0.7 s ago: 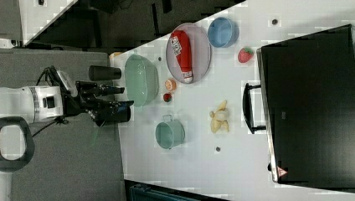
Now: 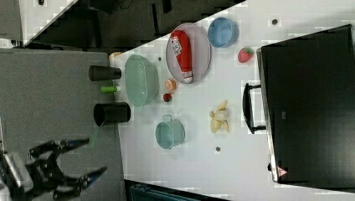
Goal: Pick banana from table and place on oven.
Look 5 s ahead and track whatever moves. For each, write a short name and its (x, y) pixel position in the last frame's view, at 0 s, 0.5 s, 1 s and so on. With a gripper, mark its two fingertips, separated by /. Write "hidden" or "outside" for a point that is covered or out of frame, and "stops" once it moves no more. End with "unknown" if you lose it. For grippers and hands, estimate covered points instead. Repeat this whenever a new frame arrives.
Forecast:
peeled toy banana: (220, 117) (220, 117) (220, 117) (220, 117) (220, 117) (217, 119) (213, 122) (204, 122) (188, 120) (177, 118) (273, 126)
black robot gripper: (90, 141)/(107, 168) (128, 126)/(144, 149) (167, 111)/(181, 131) (194, 105)/(207, 123) (208, 112)/(220, 128) (210, 116)/(219, 129) (207, 119)/(213, 128) (198, 120)/(202, 127) (180, 116)/(184, 124) (167, 113)/(171, 122) (263, 122)/(267, 133)

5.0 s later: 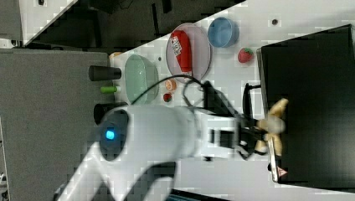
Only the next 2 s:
peeled toy banana: (272, 127) (280, 120) (288, 114) (291, 112) (291, 112)
black robot gripper: (264, 123)/(267, 133) (251, 113)/(266, 131) (237, 103)/(264, 128) (187, 108)/(213, 135) (114, 123)/(130, 148)

